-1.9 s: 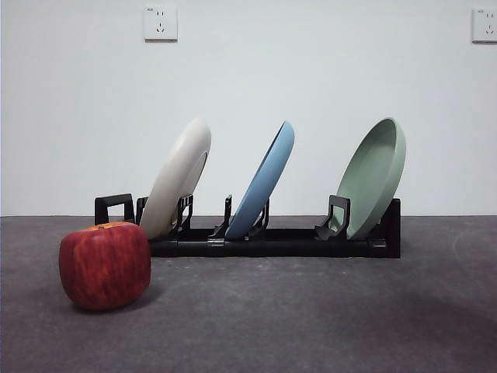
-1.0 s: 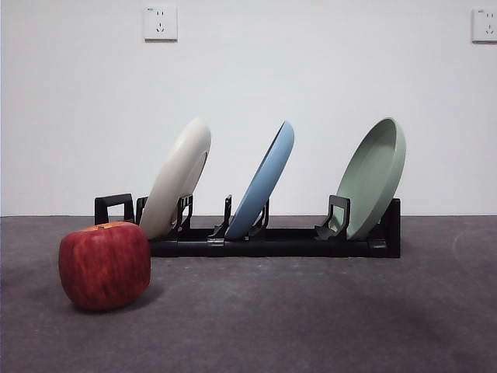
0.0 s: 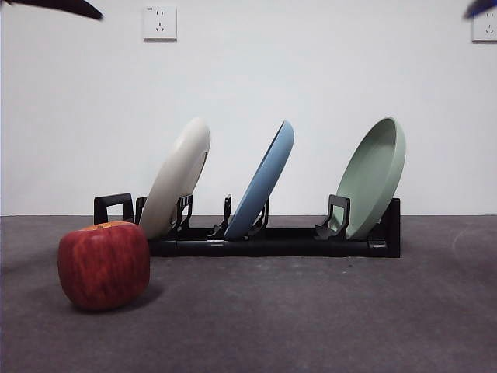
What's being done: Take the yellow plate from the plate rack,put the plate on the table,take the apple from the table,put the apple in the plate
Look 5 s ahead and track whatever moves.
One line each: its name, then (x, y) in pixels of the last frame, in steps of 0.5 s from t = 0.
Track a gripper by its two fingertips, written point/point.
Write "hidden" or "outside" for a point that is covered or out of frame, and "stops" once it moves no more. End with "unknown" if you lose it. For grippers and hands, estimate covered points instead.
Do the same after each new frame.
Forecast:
pale cream plate: (175, 179) (175, 179) (175, 175) (165, 91) (175, 35) (235, 57) (296, 157) (313, 253) (314, 279) (315, 289) (315, 289)
left gripper: (102, 19)/(102, 16) (176, 120)/(200, 108) (196, 125)/(204, 122) outside outside outside (371, 122)/(366, 116) (392, 244)/(385, 238) (395, 273)/(372, 259) (394, 249)/(349, 219) outside
right gripper: (464, 16)/(467, 18) (464, 35)/(467, 37) (464, 34)/(467, 36) (456, 27)/(459, 29) (451, 23)/(454, 25) outside outside outside outside outside outside

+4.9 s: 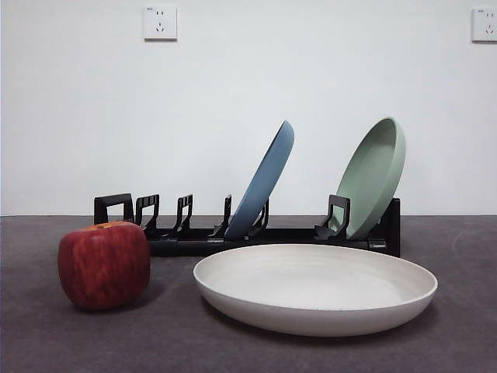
red apple: (105, 266) (105, 266) (105, 266) (105, 266) (108, 266) (182, 175) (289, 123) (319, 181) (313, 249) (315, 259) (314, 260)
right gripper: outside outside (108, 30)/(193, 73) (21, 187)/(126, 195) (47, 258)/(136, 245) (136, 191)/(212, 181) (245, 139)/(316, 134) (275, 197)/(346, 189) (270, 263)/(341, 253) (269, 272)/(343, 260) (262, 250)/(338, 242)

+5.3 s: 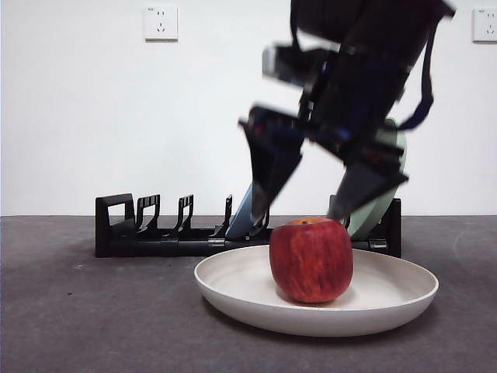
left gripper: outside outside outside outside (52, 69)/(56, 63) (14, 96)/(18, 89) (1, 78)/(2, 73) outside outside outside outside
right gripper: (256, 223)/(328, 222) (286, 97)/(336, 111) (342, 0)/(385, 17) outside (452, 99)/(453, 94) (466, 121)/(464, 115) (466, 121)/(464, 115) (466, 121)/(464, 115) (465, 121)/(464, 115) (475, 116)/(473, 110) (486, 110)/(485, 104)

